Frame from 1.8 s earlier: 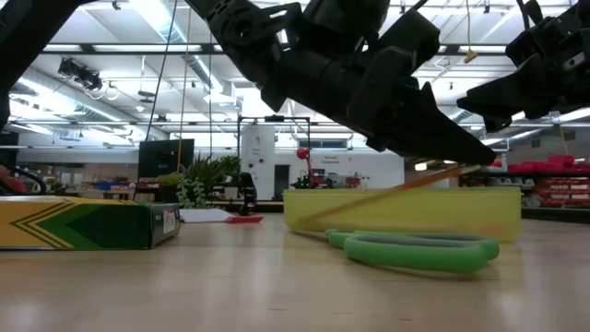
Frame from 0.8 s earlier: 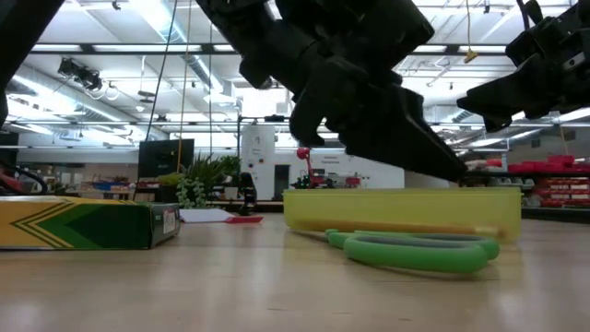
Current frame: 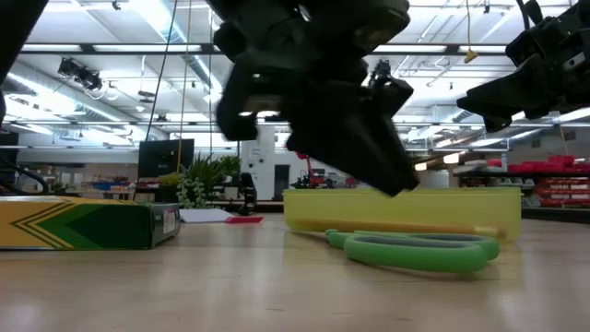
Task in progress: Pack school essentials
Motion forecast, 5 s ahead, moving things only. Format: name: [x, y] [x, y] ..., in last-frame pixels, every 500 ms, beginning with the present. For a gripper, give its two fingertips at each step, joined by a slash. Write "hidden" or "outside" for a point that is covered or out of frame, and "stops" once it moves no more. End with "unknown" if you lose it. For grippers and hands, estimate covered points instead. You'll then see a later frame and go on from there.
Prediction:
green-handled scissors: [406, 250] [406, 250] [406, 250] [417, 246] [410, 248] [412, 250] [412, 251] [413, 252] [403, 235] [426, 160] [450, 125]
robot's left gripper: [414, 185]/[398, 190] [387, 192]/[348, 211] [393, 191]/[356, 202] [386, 236]/[343, 251] [384, 228]/[346, 241] [375, 228]/[334, 243] [368, 256]/[341, 271] [354, 267]/[340, 274] [352, 232]/[338, 237] [379, 166]/[368, 166] [414, 130]/[410, 131]

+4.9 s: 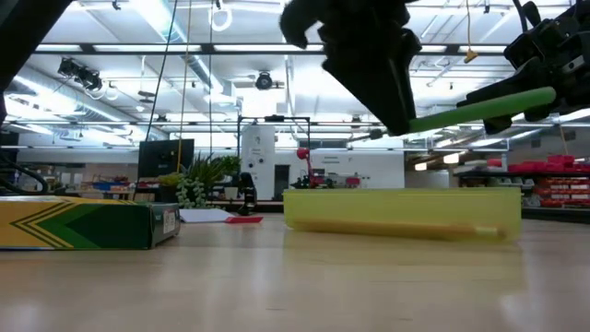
green-handled scissors: [454, 116] [434, 158] [419, 187] [413, 202] [413, 209] [413, 216] stops
robot's left gripper: [409, 130]/[402, 131] [414, 152]/[412, 153] [400, 195]/[397, 199] [395, 201]/[390, 205] [399, 187]/[393, 192] [390, 161]/[388, 161] [350, 135]/[349, 134] [294, 151]/[294, 150] [257, 197]/[261, 198] [247, 211]/[254, 212] [248, 224]/[252, 226]

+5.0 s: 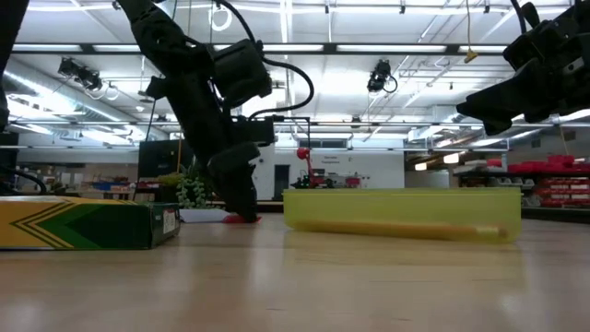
red eraser: [242, 219] [242, 219] [250, 213] [286, 178] [321, 180] [334, 204] [332, 219] stops
robot's left gripper: [248, 224]/[252, 226] [249, 226]/[250, 227] [260, 214]/[261, 215] [292, 177]/[293, 177] [339, 154]/[340, 153] [344, 193]/[345, 196] [343, 183]/[343, 187] [311, 158]/[309, 161] [240, 166]/[232, 166] [164, 183]/[149, 183] [106, 188]/[80, 181]

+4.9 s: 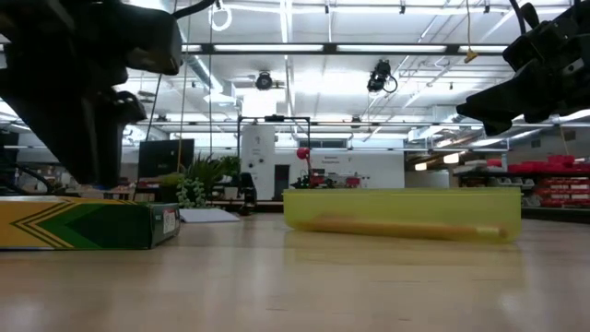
yellow and green crayon box: [85, 223] [86, 224] [86, 224] [87, 224] [87, 224] [86, 223] [100, 212] [119, 198] [131, 192] [139, 191] [181, 167]
robot's left gripper: [109, 187]/[87, 181] [84, 200]/[25, 178] [101, 191]/[28, 169] [121, 209]/[56, 214] [112, 227]/[35, 242] [103, 242]/[30, 263] [110, 229]/[43, 248] [153, 197]/[104, 213] [159, 196]/[112, 212] [160, 195]/[113, 212] [195, 177]/[158, 190]

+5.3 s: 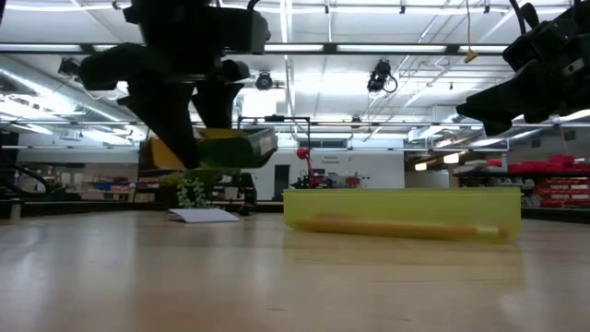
yellow and green crayon box: [210, 148] [224, 143] [247, 133] [267, 123] [277, 118] [291, 110] [310, 102] [328, 105] [363, 118] [393, 141] [399, 173]
robot's left gripper: [227, 153]/[196, 167] [244, 143]/[216, 160] [256, 140]/[228, 157] [284, 125]/[260, 145] [291, 118]/[266, 142] [304, 109]/[281, 135] [321, 100]/[302, 126] [337, 103]/[320, 131] [373, 122]/[359, 156] [397, 129]/[392, 156] [404, 187]/[388, 214]

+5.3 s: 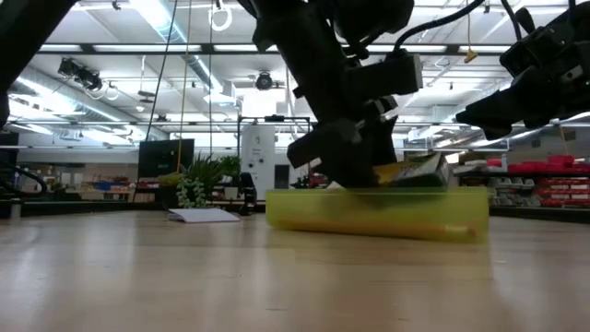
yellow pencil: [376, 228] [356, 228] stops
yellow and green crayon box: [387, 187] [371, 205] stops
translucent yellow pencil case: [378, 213] [365, 213] stops
robot's left gripper: [396, 185]/[382, 208] [383, 191]/[366, 217] [371, 165]/[351, 191] [326, 154]/[310, 170] [261, 161]/[250, 166] [228, 189]/[228, 184] [222, 207]/[226, 199] [218, 208]/[224, 197] [217, 207]/[222, 197] [207, 217]/[212, 209] [211, 213]/[216, 203]

